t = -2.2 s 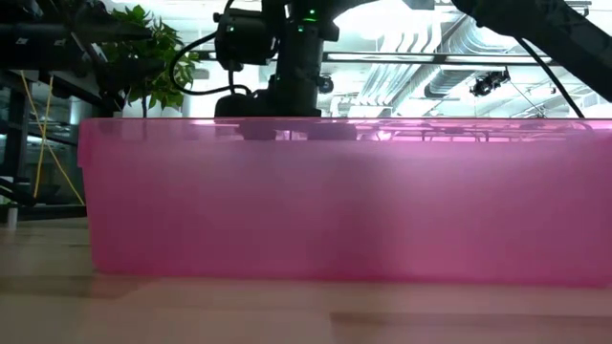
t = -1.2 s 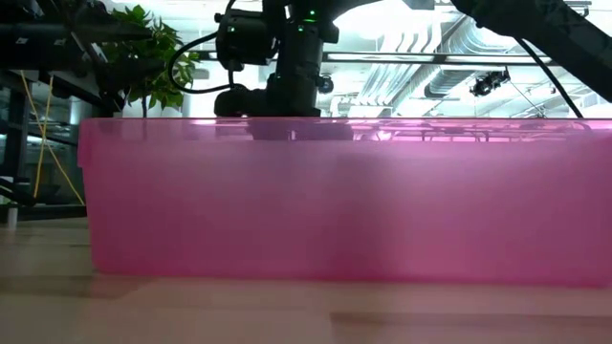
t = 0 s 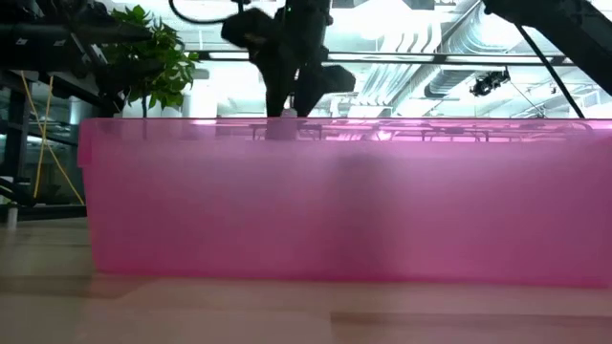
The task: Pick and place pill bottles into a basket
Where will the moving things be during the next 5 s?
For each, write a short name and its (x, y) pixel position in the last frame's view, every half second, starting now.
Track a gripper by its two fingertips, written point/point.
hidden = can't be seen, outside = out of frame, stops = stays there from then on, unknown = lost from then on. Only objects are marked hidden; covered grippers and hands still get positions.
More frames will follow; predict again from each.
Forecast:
white pill bottle: (282, 142) (293, 107) (329, 96) (331, 52) (363, 65) (396, 78) (428, 92) (425, 122) (422, 152) hidden hidden
robot's right gripper: (274, 122)/(291, 128) (291, 87)/(307, 97) (327, 76)/(342, 84) (331, 33)/(345, 45) outside outside/(427, 2) (424, 71)/(434, 82) (428, 132)/(440, 140) (411, 138)/(424, 144) (411, 163)/(424, 167) (408, 169)/(422, 173)

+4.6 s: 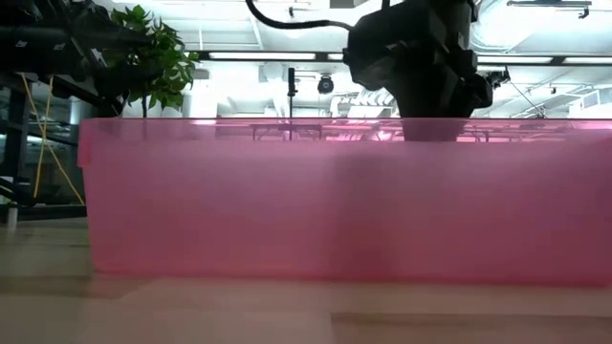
robot's right gripper: (414, 165)/(427, 169) (406, 169)/(420, 174) (404, 171)/(419, 176) (406, 183)/(424, 188) (409, 171)/(434, 180) (342, 64)/(367, 82) (320, 84)/(344, 96) (304, 108)/(323, 125) (303, 139)/(323, 155) (292, 144)/(306, 154) (294, 166)/(307, 171)

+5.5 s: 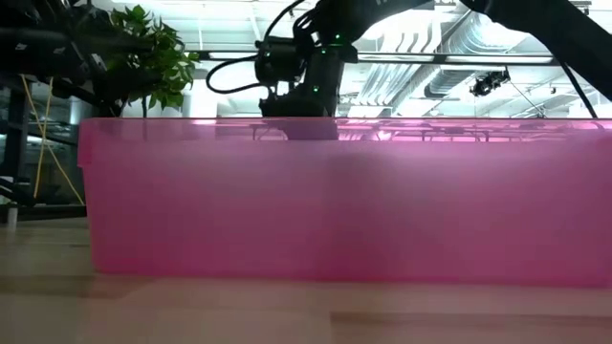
amber pill bottle: hidden hidden hidden hidden hidden hidden hidden hidden (308, 131) (319, 80) (346, 46)
robot's right gripper: (292, 182)/(305, 189) (289, 202)/(304, 208) (289, 204)/(303, 209) (290, 204)/(302, 208) (290, 204)/(300, 208) (292, 205)/(299, 208) (302, 207)/(309, 209) (306, 186)/(313, 190) (295, 123)/(302, 132) (309, 78)/(314, 96) (339, 49)/(346, 70)

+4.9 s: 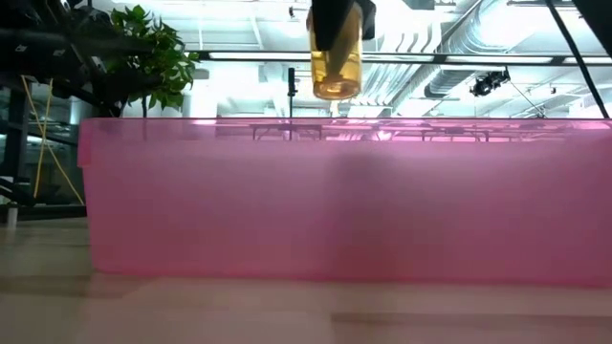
amber pill bottle: (336, 51) (390, 58) (448, 106) (451, 192) (452, 215) stops
robot's left gripper: (162, 79)/(150, 45) (160, 77)/(146, 42) (159, 77)/(145, 41) (158, 81)/(143, 46) (156, 84)/(141, 49) (156, 84)/(141, 50) (156, 84)/(141, 49) (159, 86)/(145, 54) (160, 89)/(149, 58) (167, 78)/(162, 49) (181, 76)/(181, 51)
robot's right gripper: (325, 51)/(332, 73) (368, 44)/(370, 63) (440, 106)/(434, 111) (435, 203)/(437, 194) (434, 210)/(440, 196) (419, 147)/(426, 144) (320, 20)/(343, 38) outside (410, 25)/(414, 27) (452, 87)/(452, 87) (485, 90)/(485, 90)

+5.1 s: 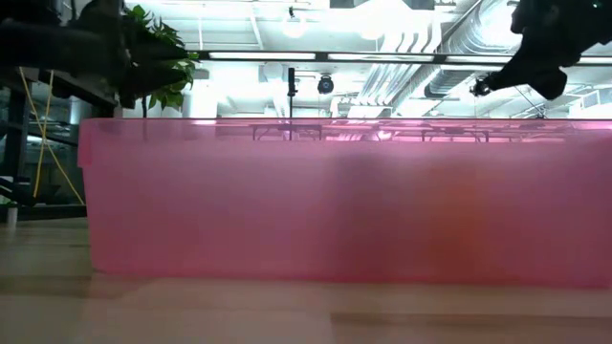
robot's left gripper: (187, 73)/(188, 49) (217, 55)/(223, 39) (217, 62)/(203, 57) (257, 80)/(244, 79) (276, 98)/(293, 86) (274, 129)/(299, 115) (279, 144)/(304, 130) (278, 146)/(302, 134) (272, 151)/(304, 135) (265, 172)/(301, 159) (272, 180)/(309, 167)
robot's right gripper: (488, 90)/(488, 90) (490, 98)/(490, 98) stops

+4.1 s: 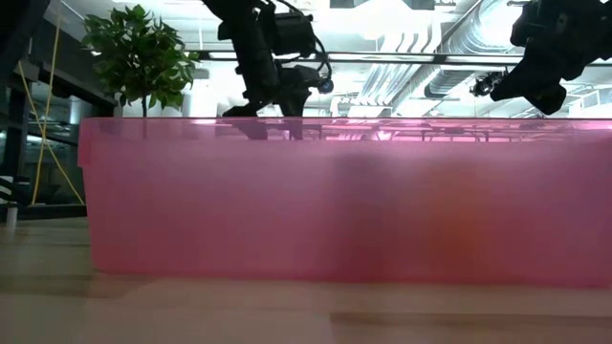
robot's left gripper: (268, 153)/(302, 137) (268, 174)/(305, 161) (273, 184)/(310, 171) (271, 192)/(309, 180) (277, 194)/(304, 185) (295, 191)/(303, 189) (300, 191)/(315, 183) (295, 189)/(321, 184) (288, 184)/(313, 178) (301, 164)/(323, 156) (300, 178)/(322, 171)

